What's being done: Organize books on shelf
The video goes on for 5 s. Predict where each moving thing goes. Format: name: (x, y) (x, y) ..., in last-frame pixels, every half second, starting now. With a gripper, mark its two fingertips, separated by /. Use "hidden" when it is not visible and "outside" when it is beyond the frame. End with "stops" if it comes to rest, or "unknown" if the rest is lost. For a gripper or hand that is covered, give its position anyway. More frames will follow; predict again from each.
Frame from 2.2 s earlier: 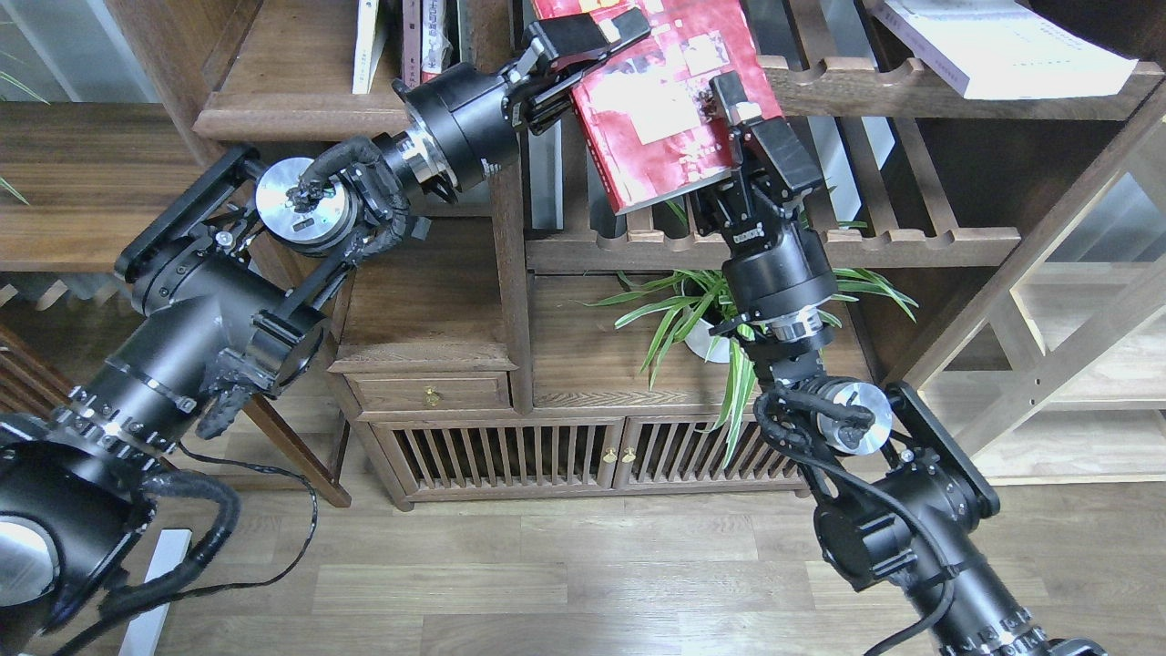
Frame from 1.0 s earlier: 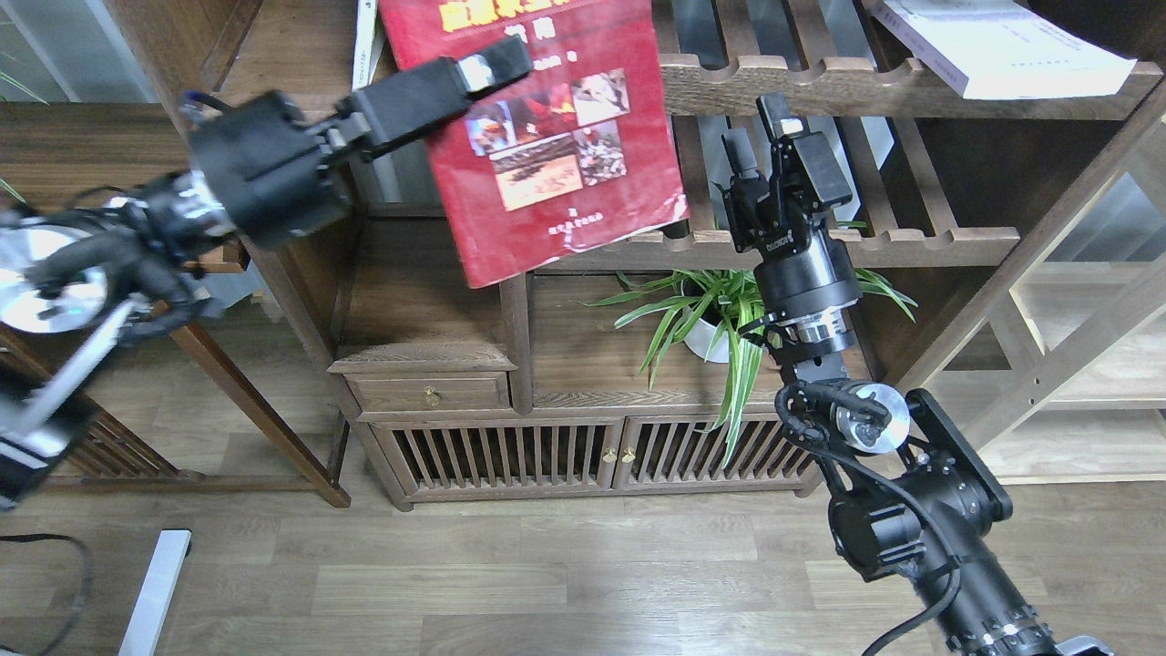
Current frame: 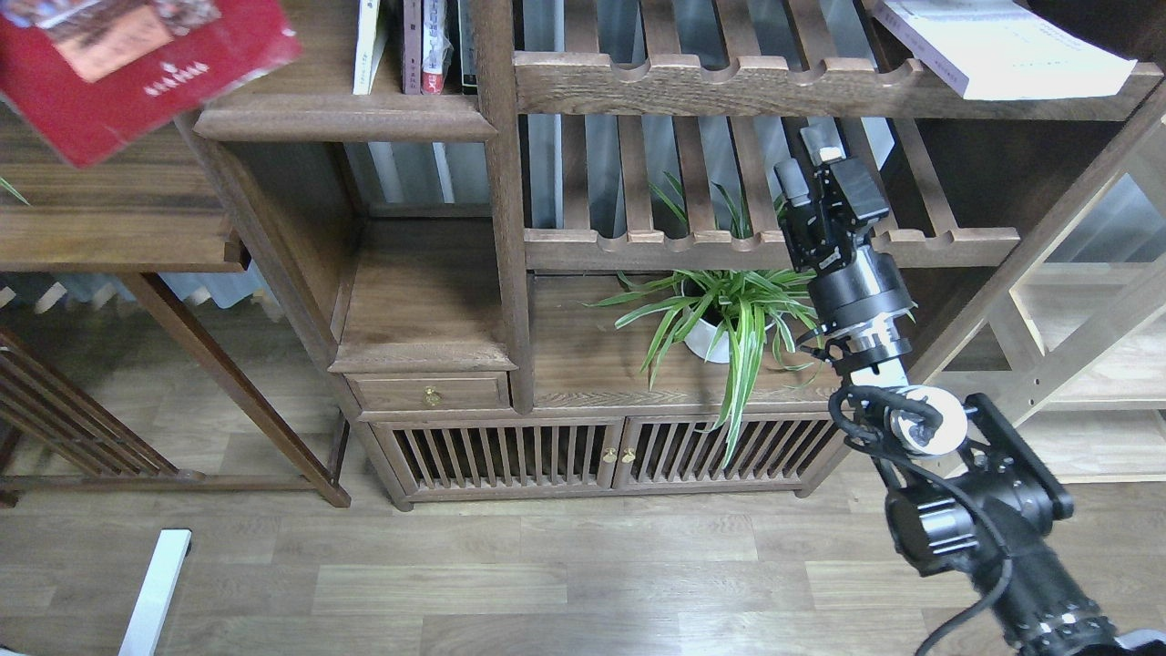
red book: (120, 58) (105, 52) (124, 38) (180, 31) (234, 25) (252, 17) (262, 7) (257, 7) (277, 11) (292, 17) (309, 27)
robot's right gripper: (818, 142)/(760, 157) (848, 138)/(789, 156) (850, 134)/(791, 151) (864, 132)/(805, 148) (916, 121)/(854, 136) (926, 127)/(864, 140) (937, 124)/(876, 135) (948, 122)/(886, 133) (960, 118)/(898, 128) (970, 115)/(907, 124) (976, 114)/(913, 123)

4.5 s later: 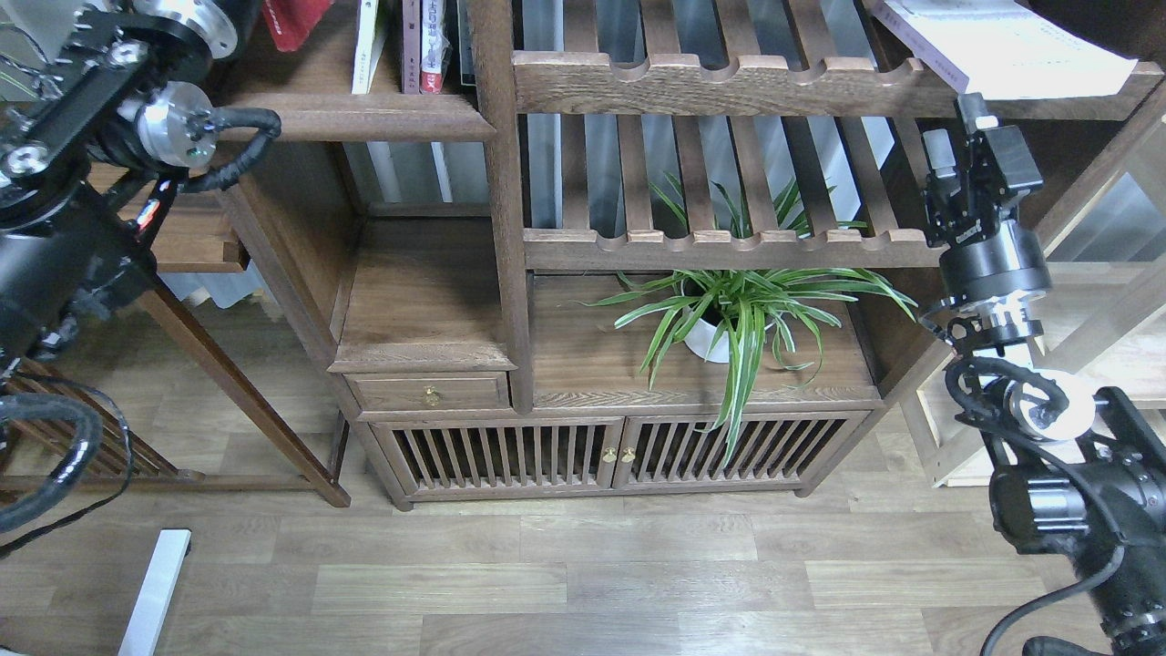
red book: (297, 18) (310, 28) (323, 39) (326, 38) (329, 34) (331, 31) (327, 42) (328, 46) (331, 46) stops
robot's right gripper: (973, 114)/(910, 124) (976, 114)/(913, 123) (986, 111)/(922, 120) (997, 115)/(932, 124) (998, 115)/(933, 123) (1009, 111)/(943, 119) (1009, 112)/(944, 120) (1009, 116)/(944, 125) (1009, 116)/(943, 125) (1017, 113)/(949, 123) (1019, 116)/(939, 127)

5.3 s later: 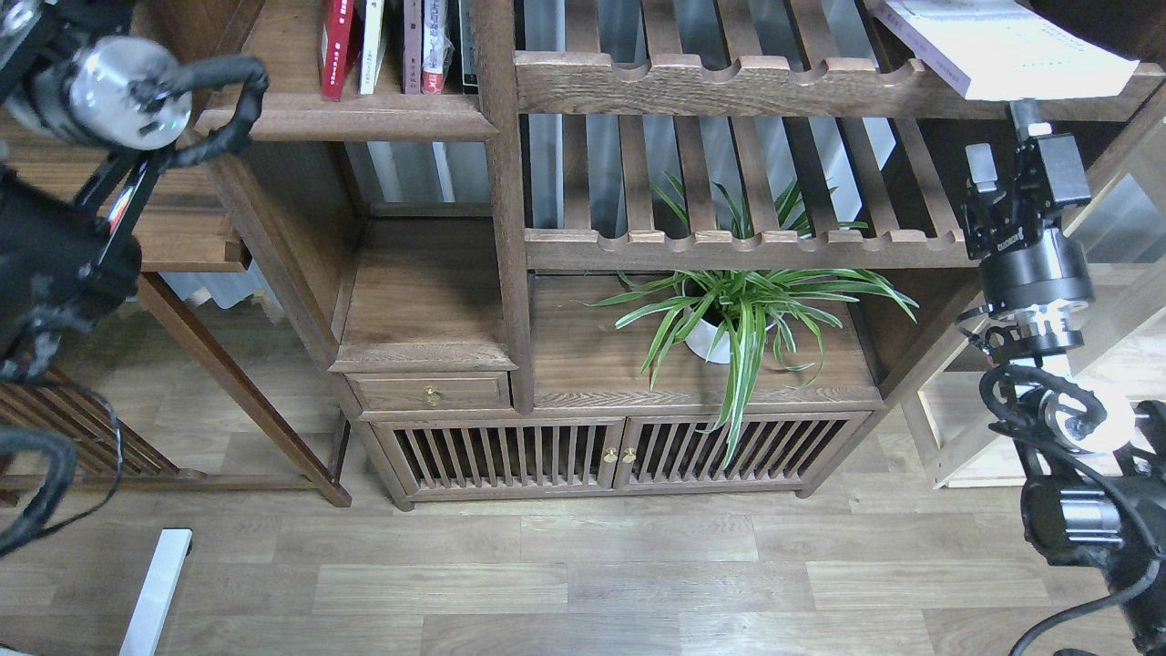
white book: (998, 46) (998, 46) (998, 46) (998, 46) (998, 46) (998, 46) (994, 44) (994, 37) (1012, 23) (1038, 18) (962, 26)
robot's left gripper: outside outside outside outside (537, 27)/(606, 86) (566, 62)/(656, 148) (560, 68)/(652, 156) (554, 68)/(647, 157) (549, 66)/(643, 155) (530, 64)/(624, 148) (515, 66)/(604, 140)
robot's right gripper: (1029, 124)/(946, 134) (1055, 120)/(968, 127) (1039, 136)/(953, 147) (1034, 104)/(948, 117) (1058, 79)/(969, 94) (1050, 57)/(963, 71) (1040, 38)/(957, 52) (1013, 53)/(958, 62) (1006, 23)/(1001, 24) outside (928, 5)/(923, 5)

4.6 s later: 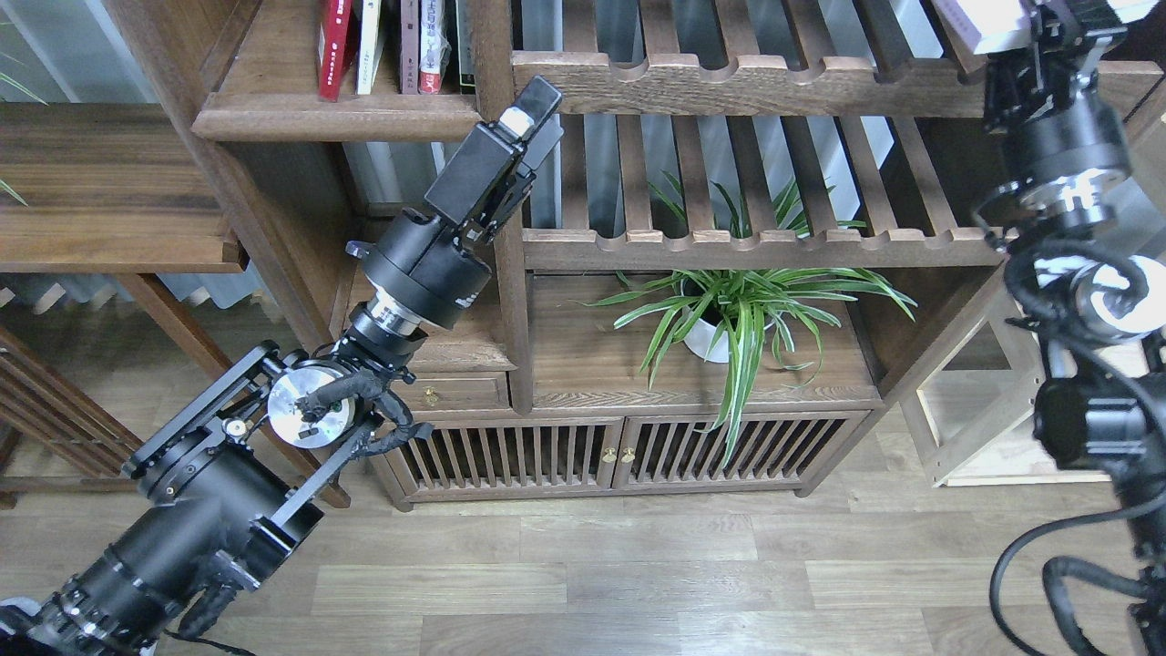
white book: (1038, 18) (939, 28) (836, 39) (727, 55) (637, 84) (625, 86) (615, 90) stops
robot's left gripper: (522, 64)/(615, 145) (516, 56)/(607, 130) (520, 43)/(607, 114) (525, 47)/(605, 117) (540, 62)/(608, 135) (558, 42)/(622, 114) (562, 38)/(621, 104) (582, 35)/(631, 93) (592, 42)/(629, 87) (601, 45)/(627, 75) (609, 52)/(619, 64)
robot's right gripper: outside (906, 8)/(902, 8) (816, 26)/(812, 26) (717, 68)/(713, 69) (662, 126)/(658, 128) (650, 128)/(647, 130) (643, 133)/(639, 134) stops

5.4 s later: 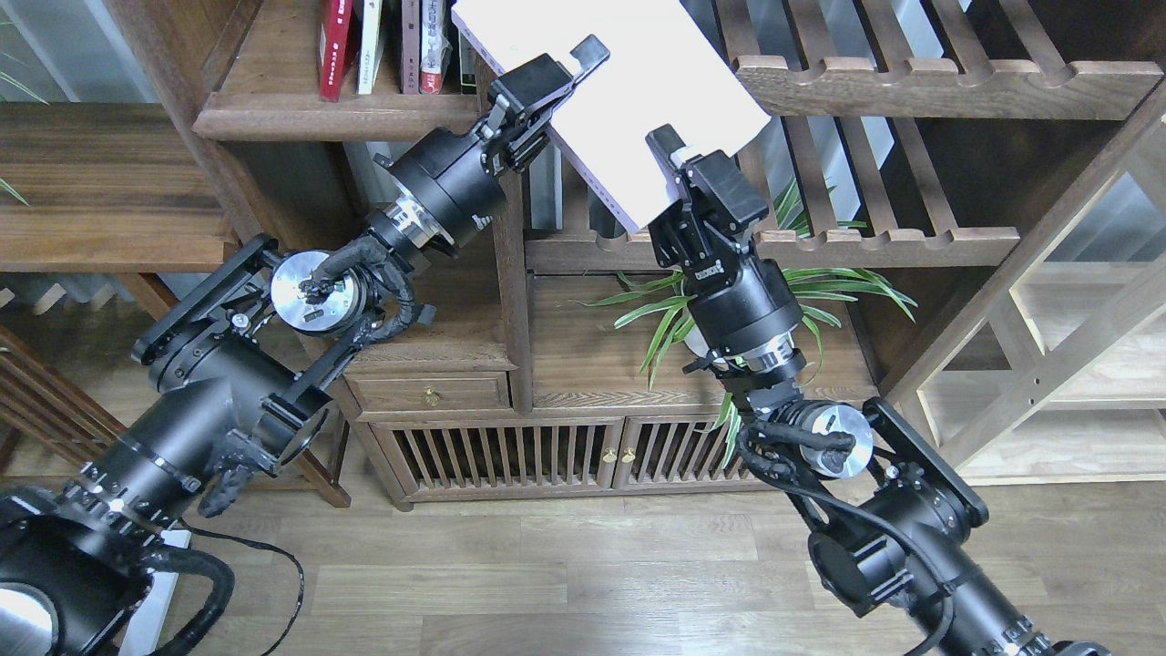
white book: (610, 89) (612, 87) (614, 89) (617, 90) (609, 101) (509, 120) (436, 116) (330, 77) (191, 34) (99, 27) (89, 32)
robot's left gripper: (612, 52)/(616, 57) (615, 51)/(619, 56) (614, 52)/(618, 57) (613, 58)/(617, 63) (600, 73)/(603, 78) (508, 100)/(511, 105) (443, 111)/(446, 116) outside outside outside outside
robot's right gripper: (648, 129)/(632, 136) (656, 126)/(638, 133) (647, 128)/(632, 134) (664, 121)/(619, 139) (681, 121)/(622, 145) (695, 115)/(632, 140) (730, 119)/(664, 142) (778, 109)/(693, 143) (829, 152)/(747, 190) (823, 188)/(746, 230) (847, 199)/(770, 241)

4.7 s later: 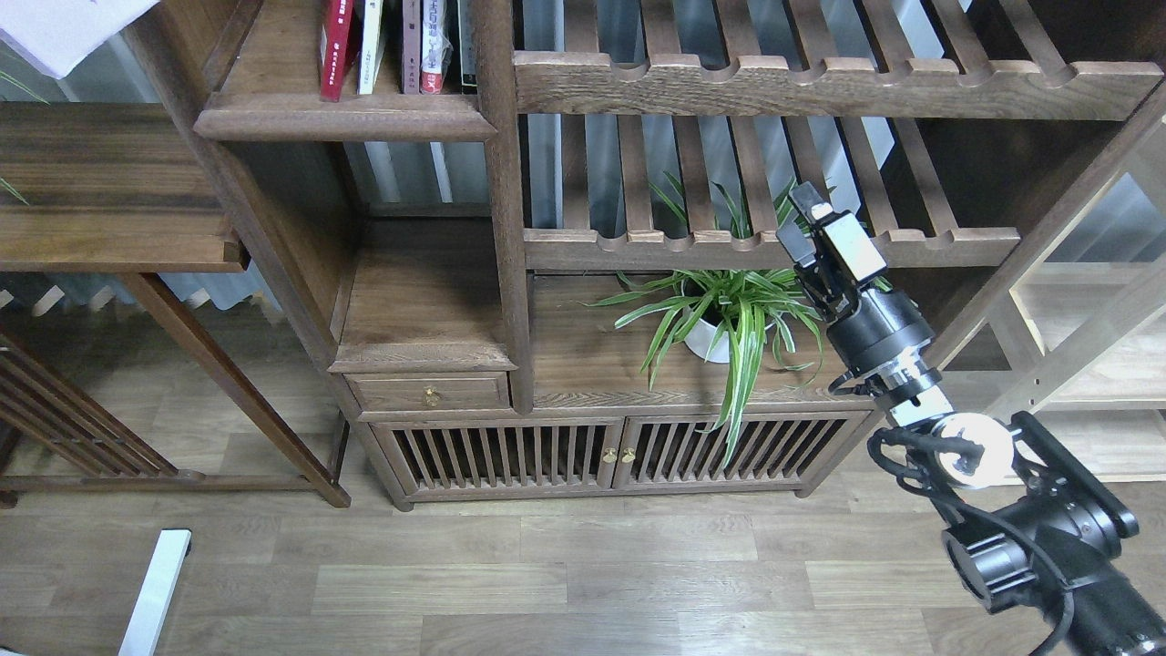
white book: (66, 26) (103, 36) (144, 43) (183, 36) (217, 29) (233, 24) (231, 18) (246, 17) (269, 19) (284, 30) (290, 40)
robot's right gripper: (827, 188)/(750, 230) (869, 204)/(792, 246) (937, 227)/(855, 264) (949, 248)/(868, 285) (957, 234)/(875, 271) (969, 231)/(886, 264) (966, 230)/(885, 263) (962, 221)/(881, 254) (961, 205)/(881, 237) (956, 199)/(875, 232) (954, 194)/(873, 227)

